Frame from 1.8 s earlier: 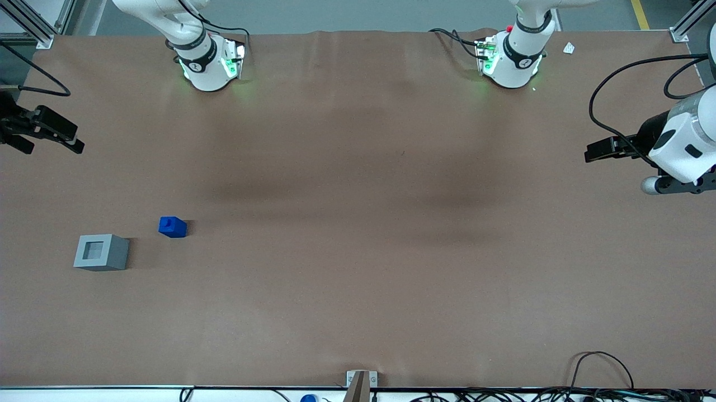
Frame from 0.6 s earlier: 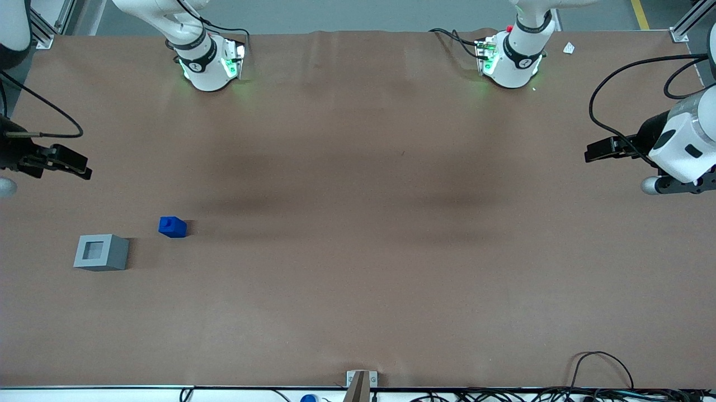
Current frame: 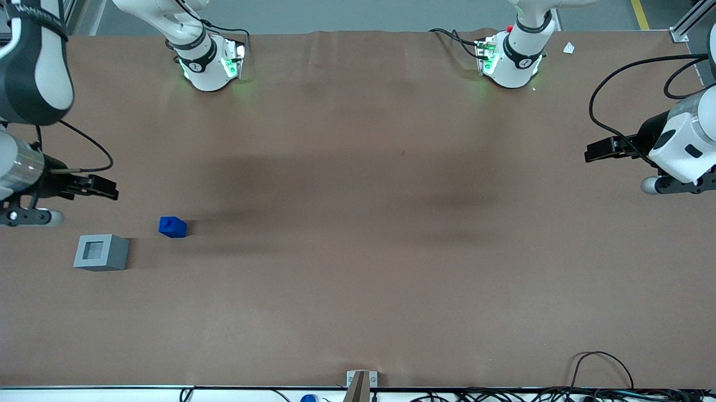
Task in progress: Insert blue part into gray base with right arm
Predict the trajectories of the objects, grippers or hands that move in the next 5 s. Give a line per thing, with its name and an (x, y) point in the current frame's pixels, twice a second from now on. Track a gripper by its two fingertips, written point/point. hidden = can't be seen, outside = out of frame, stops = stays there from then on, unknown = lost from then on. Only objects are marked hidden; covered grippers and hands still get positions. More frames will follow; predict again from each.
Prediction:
blue part: (172, 227) (172, 227) (172, 227) (172, 227) (172, 227) (173, 230) (141, 234) (107, 238) (86, 242) (81, 245) (77, 249)
gripper: (75, 195)/(115, 195) (113, 213)/(147, 213) (130, 217)/(160, 217) (141, 226)/(169, 226) (157, 225)/(183, 224) (163, 225)/(179, 225) (137, 235)/(153, 234) (96, 234)/(114, 234) (75, 236)/(92, 236) (66, 246)/(84, 246) (66, 246)/(83, 246)

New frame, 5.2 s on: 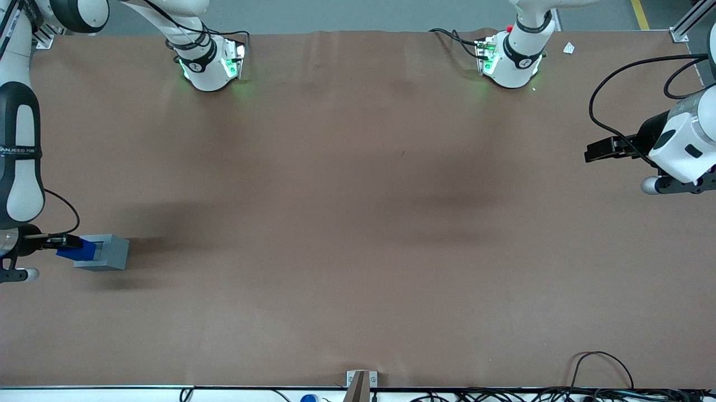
gripper: (64, 246)/(82, 245) (68, 246)/(86, 244) (69, 245)/(87, 243) (71, 244)/(88, 242) (72, 242)/(89, 240) (72, 241)/(89, 239) (72, 241)/(89, 240) (71, 243)/(88, 242) (74, 249)/(90, 247) (69, 250)/(96, 248) (33, 258)/(70, 253)

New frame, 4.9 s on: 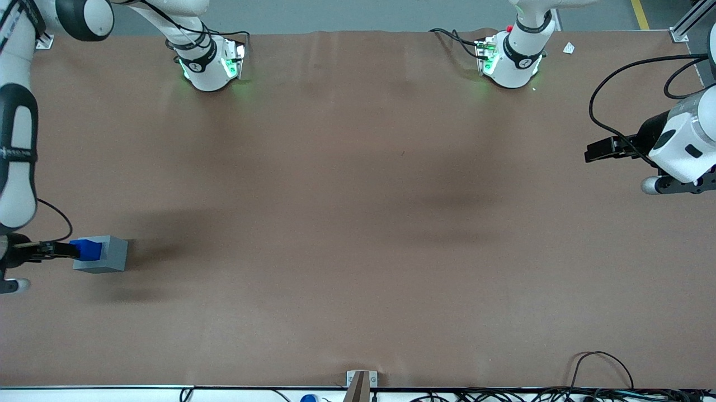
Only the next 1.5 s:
gripper: (43, 259)/(78, 255) (1, 230)/(45, 222) outside/(37, 187) (9, 136)/(57, 136)

